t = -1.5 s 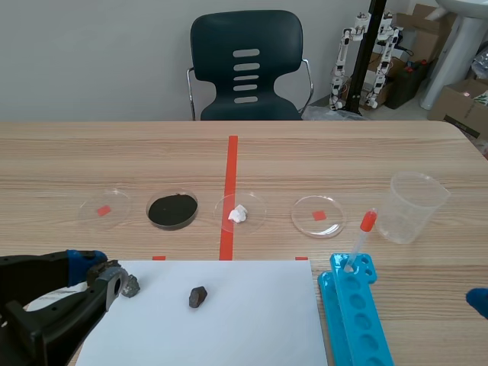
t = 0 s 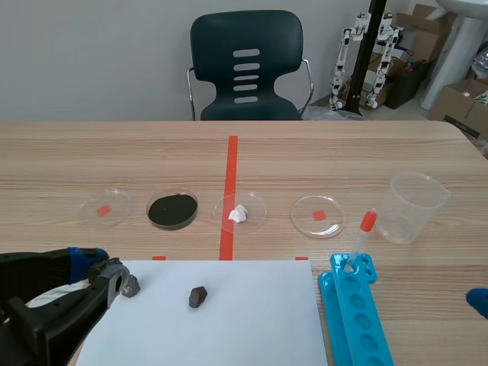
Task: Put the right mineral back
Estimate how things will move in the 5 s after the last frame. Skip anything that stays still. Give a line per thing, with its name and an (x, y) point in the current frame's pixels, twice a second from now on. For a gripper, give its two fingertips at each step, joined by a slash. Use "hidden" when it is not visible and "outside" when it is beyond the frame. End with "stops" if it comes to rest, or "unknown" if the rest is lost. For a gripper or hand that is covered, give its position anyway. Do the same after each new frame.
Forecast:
dark gray mineral: (105, 269) hidden hidden hidden hidden hidden (270, 279) stops
robot's left gripper: (105, 262)/(115, 270) (201, 255)/(211, 260) (271, 257)/(279, 261) (264, 274)/(272, 277) (267, 273)/(275, 276) (252, 265)/(296, 282) (241, 246)/(301, 267) stops

